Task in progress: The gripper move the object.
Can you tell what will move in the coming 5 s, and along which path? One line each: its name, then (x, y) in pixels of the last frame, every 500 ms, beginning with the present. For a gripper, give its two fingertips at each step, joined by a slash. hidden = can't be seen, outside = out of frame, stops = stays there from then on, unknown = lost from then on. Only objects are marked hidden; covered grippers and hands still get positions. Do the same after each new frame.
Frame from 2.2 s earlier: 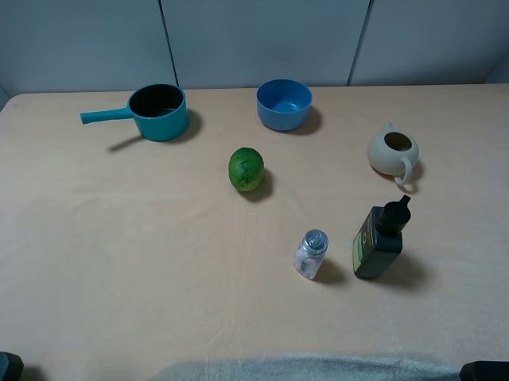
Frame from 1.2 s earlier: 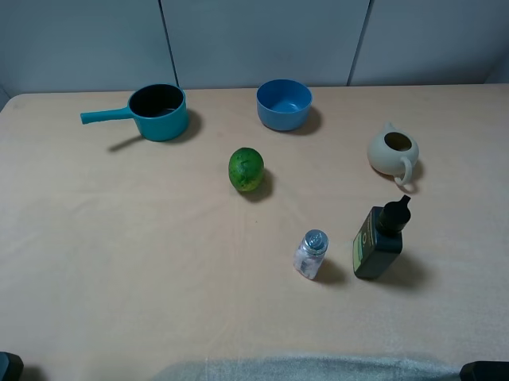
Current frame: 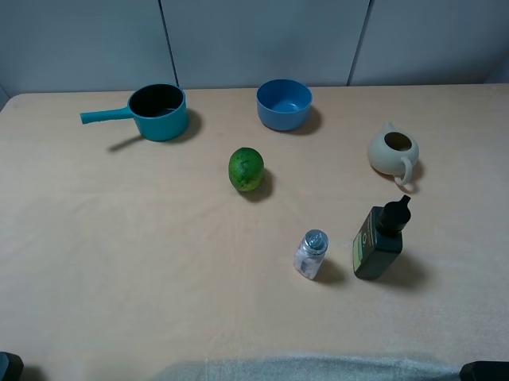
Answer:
black robot gripper: outside outside outside (436, 101)/(507, 105) (425, 116)/(488, 122) (410, 133)/(466, 139) (398, 146)/(449, 152) (392, 154)/(438, 163) (395, 156)/(428, 166) (406, 156)/(416, 161) (407, 156)/(414, 160)

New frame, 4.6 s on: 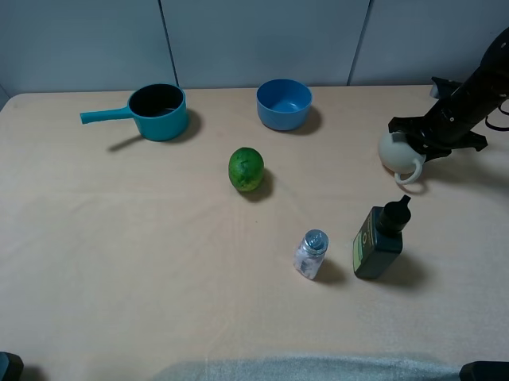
white ceramic teapot: (402, 154) (402, 153) (410, 130) (419, 121) (417, 110) (404, 99) (367, 79) (322, 64) (279, 68) (205, 68) (155, 75)
black robot gripper: (407, 156)/(414, 160) (407, 156)/(414, 160) (417, 132)/(425, 137) (427, 122)/(436, 129) (426, 109)/(437, 117) (414, 98)/(426, 105) (379, 76)/(392, 83) (338, 59)/(351, 66) (296, 62)/(311, 69) (221, 63)/(236, 67) (169, 74)/(184, 75)

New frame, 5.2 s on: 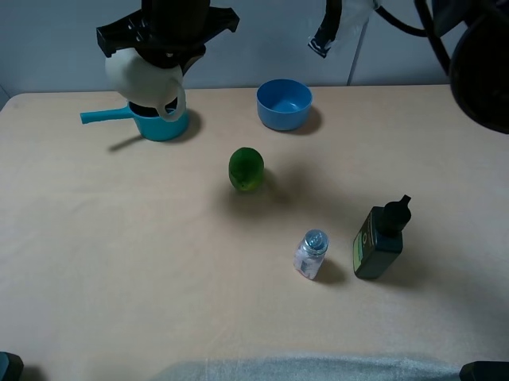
white ceramic teapot: (146, 79) (135, 87) (126, 98) (121, 114) (129, 126) (135, 140) (136, 145) (136, 148) (136, 149) (136, 150) (140, 147)
black robot gripper: (159, 79)/(173, 79) (148, 90)/(161, 88) (137, 103)/(149, 99) (130, 118)/(142, 113) (136, 133)/(146, 127) (140, 146)/(151, 138) (135, 150)/(156, 136) (128, 154)/(168, 132) (126, 156)/(176, 130) (125, 156)/(177, 129) (119, 147)/(174, 121)

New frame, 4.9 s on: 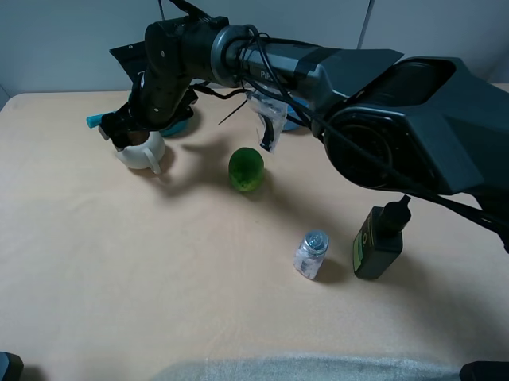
black robot gripper: (120, 150)/(175, 123) (115, 138)/(169, 113) (112, 126)/(168, 102) (128, 109)/(188, 87) (127, 58)/(195, 41) outside outside (297, 38)/(388, 23) (427, 130)/(507, 111) outside outside

